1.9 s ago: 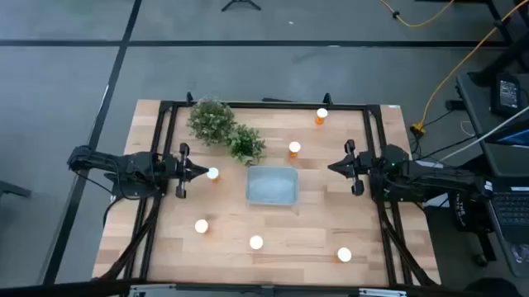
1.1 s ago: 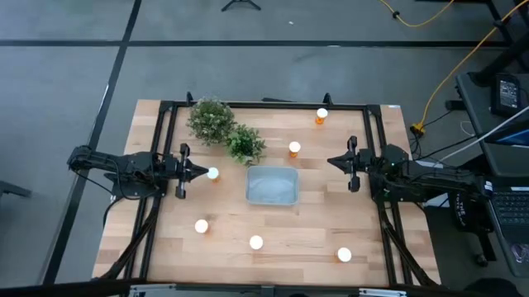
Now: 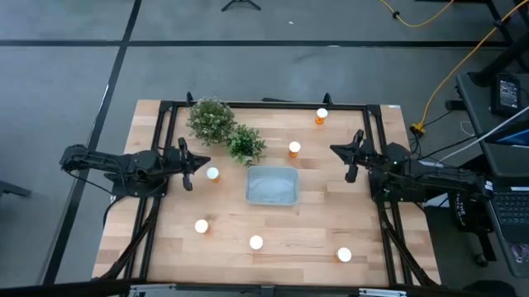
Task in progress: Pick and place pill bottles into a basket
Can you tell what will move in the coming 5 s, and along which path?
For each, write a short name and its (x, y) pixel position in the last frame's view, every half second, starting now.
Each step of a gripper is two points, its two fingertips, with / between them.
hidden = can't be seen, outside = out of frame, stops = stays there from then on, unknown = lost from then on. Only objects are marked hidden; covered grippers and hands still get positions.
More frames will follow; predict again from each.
robot's left gripper: (211, 159)/(211, 159) (215, 146)/(215, 146) (219, 147)/(219, 147) stops
robot's right gripper: (331, 146)/(331, 146) (326, 131)/(327, 131) (322, 125)/(323, 125) (328, 131)/(329, 131) (327, 134)/(332, 131) (324, 137)/(335, 128) (321, 132)/(334, 125) (319, 126)/(332, 121) (317, 123)/(330, 119) (316, 120)/(329, 116) (314, 118)/(327, 114)

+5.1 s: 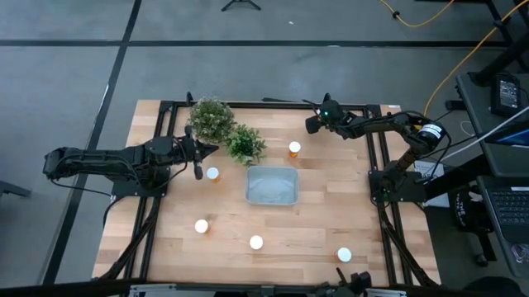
orange pill bottle with white cap: hidden (321, 116) (321, 116) (318, 114) (314, 119) (307, 133) (300, 147) (296, 155) (292, 163) (288, 170) (284, 177)
robot's right gripper: (314, 117)/(326, 113) (314, 117)/(325, 114) (315, 117)/(324, 114) (316, 117)/(324, 114) (308, 113)/(316, 108) (300, 133)/(304, 124) (299, 151)/(301, 141) (296, 164)/(297, 153) (291, 169)/(291, 158) (287, 182)/(286, 171) (284, 184)/(284, 173)

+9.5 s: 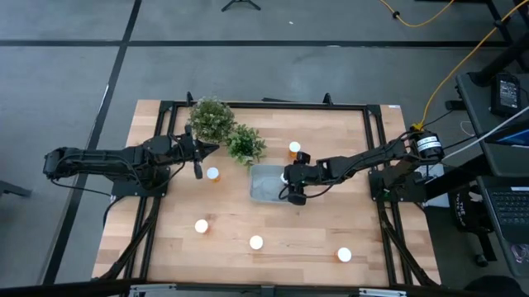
robot's left gripper: (220, 146)/(220, 147) (220, 146)/(220, 147) (220, 147)/(220, 147) (221, 155)/(221, 156) (221, 159)/(221, 160) (221, 156)/(221, 167) (221, 155)/(220, 171) (214, 162)/(215, 177) (211, 166)/(214, 179) (207, 168)/(211, 181) (206, 169)/(210, 183)
robot's right gripper: (285, 185)/(287, 172) (286, 183)/(289, 169) (285, 179)/(287, 165) (288, 170)/(289, 164) (302, 166)/(302, 165) (302, 165)/(302, 164) (302, 157)/(303, 156) (303, 153)/(304, 152) (304, 154)/(304, 153) (304, 158)/(304, 158) (304, 158)/(304, 158)

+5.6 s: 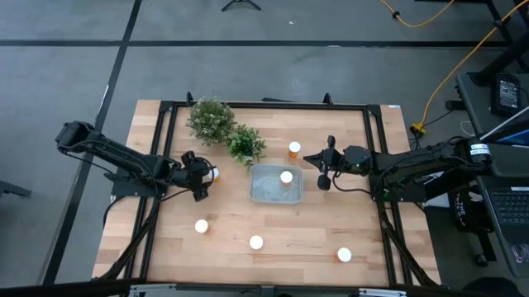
orange pill bottle with white cap: (213, 175) (213, 175) (214, 175) (214, 175) (215, 176) (223, 177) (233, 173) (245, 167) (262, 167) (268, 169) (270, 174)
robot's left gripper: (208, 169)/(213, 182) (209, 167)/(214, 180) (211, 166)/(216, 179) (213, 171)/(216, 180) (214, 171)/(217, 181) (222, 173)/(225, 183) (231, 167)/(233, 178) (244, 162)/(246, 173) (263, 161)/(263, 171) (268, 163)/(268, 174) (270, 171)/(269, 181)

